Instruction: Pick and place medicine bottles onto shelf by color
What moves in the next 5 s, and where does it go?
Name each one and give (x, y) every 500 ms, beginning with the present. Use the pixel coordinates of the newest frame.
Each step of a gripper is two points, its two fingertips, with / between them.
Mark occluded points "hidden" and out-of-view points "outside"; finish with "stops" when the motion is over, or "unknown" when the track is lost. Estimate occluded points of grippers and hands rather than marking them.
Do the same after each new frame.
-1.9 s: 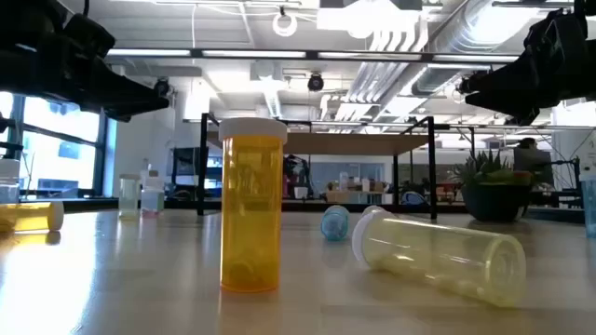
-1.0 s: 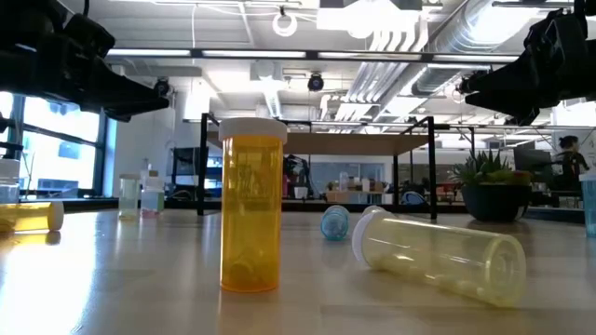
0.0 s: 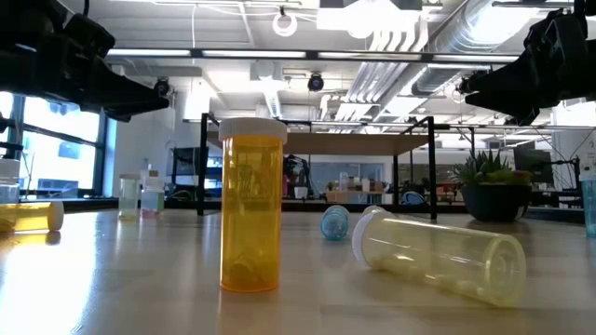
robot's left gripper: (168, 104)/(160, 98) (168, 106)/(160, 96) (168, 104)/(160, 94) (169, 107)/(164, 96) (169, 83)/(169, 70) (161, 117)/(165, 102) (151, 96)/(155, 82) (129, 139)/(141, 133) (123, 158)/(136, 155) (128, 169)/(141, 168) (127, 179)/(140, 181)

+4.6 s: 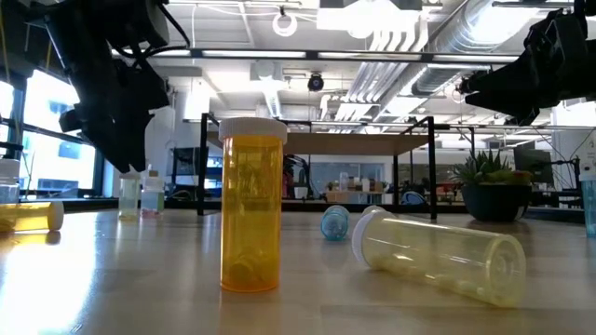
pale yellow pill bottle: (129, 196) (129, 196) (129, 196) (163, 167) (217, 117) (238, 85) (249, 107) hidden hidden hidden hidden
robot's left gripper: (127, 171)/(140, 171) (126, 181)/(139, 183) (128, 185)/(134, 186) (148, 169)/(152, 169) (218, 107)/(223, 105) (240, 71)/(245, 70) (245, 103)/(250, 101) (246, 124)/(251, 123) (242, 125)/(247, 125) stops

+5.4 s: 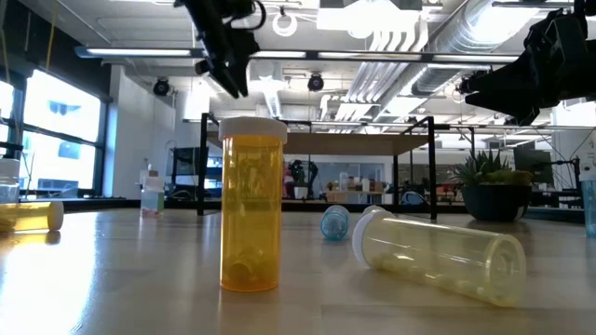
robot's left gripper: (238, 96)/(245, 94) (240, 87)/(245, 83) (255, 97)/(258, 91) (262, 95)/(264, 86) (264, 93)/(267, 85) (267, 88)/(270, 80) stops
robot's right gripper: (467, 88)/(464, 100) (467, 88)/(464, 100) (467, 88)/(464, 100) (466, 85)/(463, 99) (476, 51)/(470, 70) (502, 73)/(502, 96) (555, 138)/(569, 157) (565, 153)/(582, 168) (587, 166)/outside (592, 186)/outside (590, 193)/outside

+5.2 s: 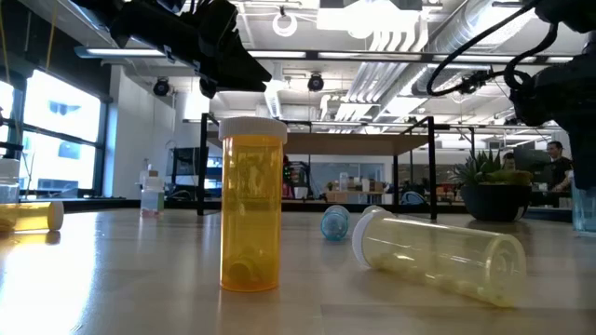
blue pill bottle: (586, 202) (492, 157) (430, 113) (414, 71) (403, 71) (386, 92) (380, 112) (381, 127) stops
robot's left gripper: (266, 88)/(271, 80) (263, 96)/(267, 89) (259, 103)/(262, 99) (259, 103)/(262, 100) (259, 103)/(262, 100) (256, 107)/(259, 104) (256, 107)/(259, 104) (256, 107)/(259, 104) (253, 113)/(255, 111) stops
robot's right gripper: (583, 191)/(591, 196) (483, 146)/(490, 157) (406, 91)/(411, 101) (408, 61)/(415, 68) (403, 63)/(410, 67) (383, 86)/(389, 88) (374, 117)/(379, 119) (376, 123)/(382, 125) (374, 127)/(380, 129) (372, 128)/(381, 131) (367, 120)/(376, 123)

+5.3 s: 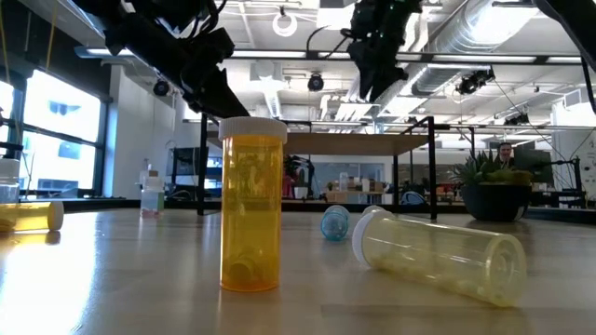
clear white-capped bottle: (5, 191) (5, 191) (5, 191) (5, 191) (5, 191) (5, 191) (6, 191) (7, 191) (55, 175) (142, 127) (208, 97)
robot's left gripper: (245, 123)/(248, 120) (221, 133)/(224, 128) (170, 118)/(169, 107) (82, 122)/(69, 107) (7, 114)/outside outside (3, 183)/outside (2, 184)/outside (47, 176)/(35, 173) (151, 121)/(145, 117) (233, 56)/(234, 53)
robot's right gripper: (361, 98)/(369, 102) (363, 82)/(368, 87) (361, 76)/(364, 81) (359, 76)/(362, 81) (354, 75)/(358, 80) (353, 75)/(357, 80) (353, 75)/(356, 80) (353, 75)/(356, 80) (362, 65)/(365, 70) (381, 64)/(383, 69) (405, 75)/(409, 81)

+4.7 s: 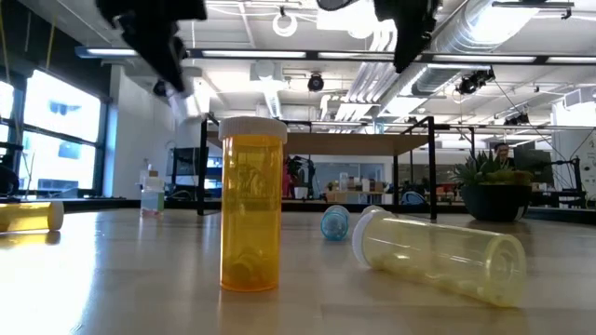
clear white-capped bottle: (184, 100) (223, 95) (262, 90) (286, 98) (287, 121) (290, 128) stops
robot's left gripper: (189, 95)/(185, 91) (245, 48)/(248, 46) (268, 63)/(273, 60) (282, 100)/(287, 97) (281, 122)/(287, 120) (280, 125)/(286, 123) (282, 124)/(290, 122) (280, 116)/(287, 114) (269, 94)/(275, 90) (284, 81)/(288, 76) (278, 101)/(279, 96)
robot's right gripper: (395, 67)/(397, 73) (414, 84)/(419, 92) (416, 85)/(423, 93) (416, 85)/(422, 92) (416, 85)/(422, 92) (416, 86)/(423, 93) (416, 86)/(423, 93) (416, 86)/(423, 93) (421, 88)/(428, 94) (437, 102)/(441, 108) (451, 99)/(453, 106)

